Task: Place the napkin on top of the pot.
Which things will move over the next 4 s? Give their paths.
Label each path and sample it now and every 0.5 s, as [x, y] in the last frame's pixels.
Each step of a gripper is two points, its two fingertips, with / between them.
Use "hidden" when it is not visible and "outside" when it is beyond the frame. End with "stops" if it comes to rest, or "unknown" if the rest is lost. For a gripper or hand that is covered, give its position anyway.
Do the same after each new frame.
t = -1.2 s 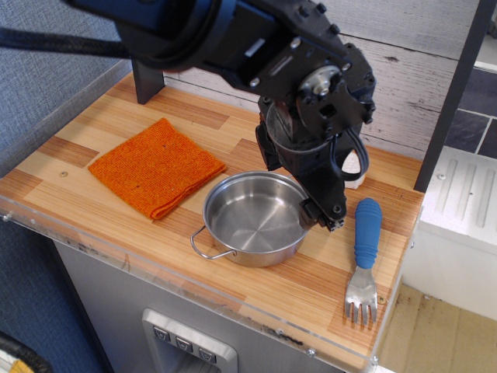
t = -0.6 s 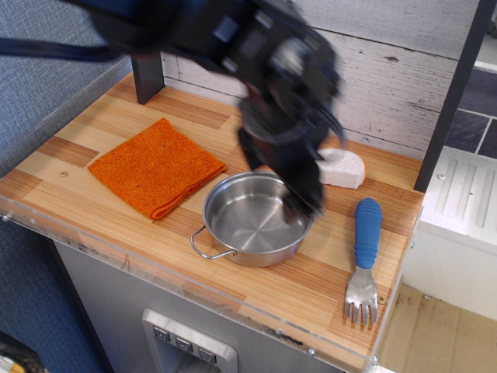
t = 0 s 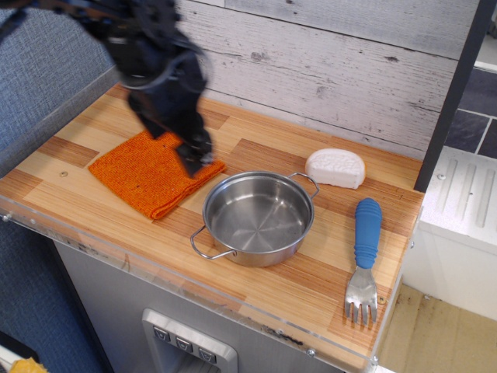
orange napkin: [157, 169] [157, 169] [157, 169] [157, 169] [165, 162] [188, 154] [266, 148] [268, 150] [269, 152]
black robot gripper: [155, 137]/[191, 174] [121, 135]/[157, 167] [118, 146]/[152, 177] [117, 159]/[149, 188] [128, 155]/[159, 183] [154, 147]/[185, 174] [234, 138]/[263, 168] [232, 139]/[262, 168] [227, 123]/[260, 153]

